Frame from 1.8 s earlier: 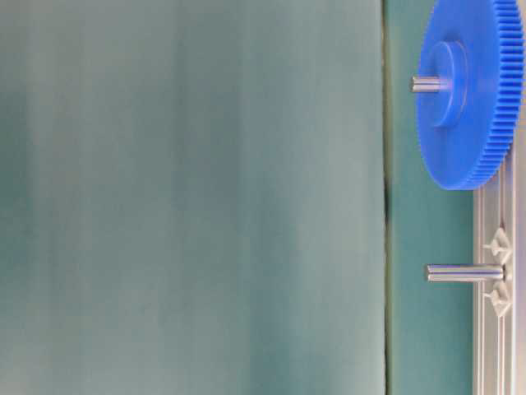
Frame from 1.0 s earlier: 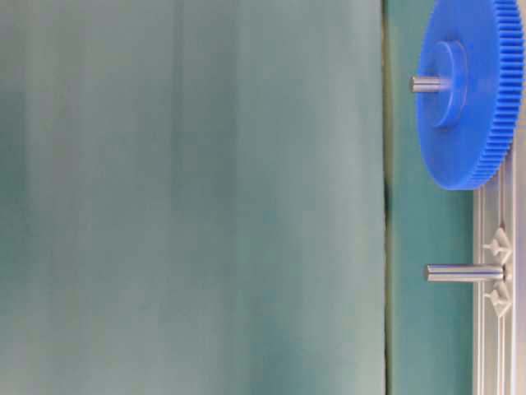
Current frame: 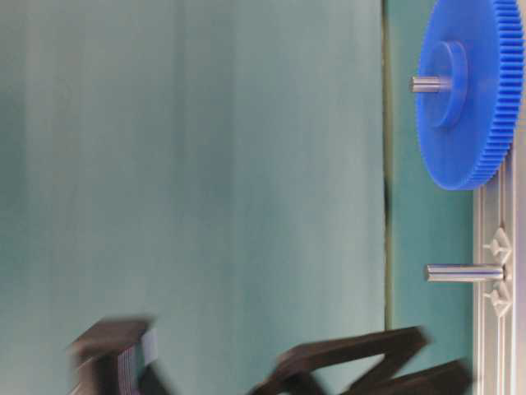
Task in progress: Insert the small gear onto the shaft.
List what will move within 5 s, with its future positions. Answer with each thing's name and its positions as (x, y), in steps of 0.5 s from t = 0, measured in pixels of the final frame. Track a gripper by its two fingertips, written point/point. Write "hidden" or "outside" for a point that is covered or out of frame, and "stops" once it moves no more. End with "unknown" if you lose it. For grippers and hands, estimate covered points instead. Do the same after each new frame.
small blue gear: hidden hidden hidden hidden hidden hidden (521, 281) (273, 306) (334, 293) (396, 285) (429, 274)
black robot gripper: (425, 336)/(468, 372) outside outside outside outside outside (497, 281)/(524, 309) (244, 307)/(258, 313) (303, 292)/(321, 299) (366, 281)/(389, 288) (401, 266)/(425, 272)

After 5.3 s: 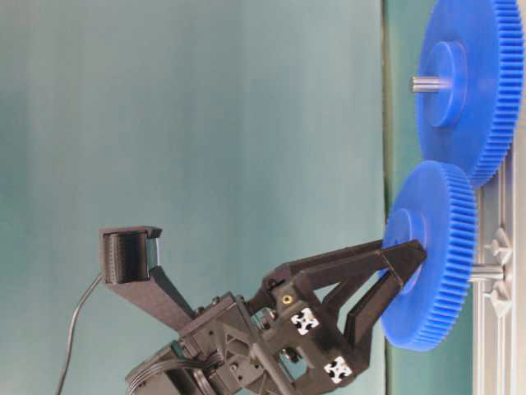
small blue gear: (429, 256) (426, 273) (425, 268) (427, 273) (431, 276) (453, 275) (483, 274) stops
black robot gripper: (403, 246)/(424, 249) (400, 268)/(421, 273) (399, 261)/(420, 266) (400, 265)/(421, 269) (405, 270)/(429, 272) (404, 279)/(432, 283) (357, 292)/(384, 298) (295, 316)/(310, 322) (279, 375)/(288, 381) outside outside

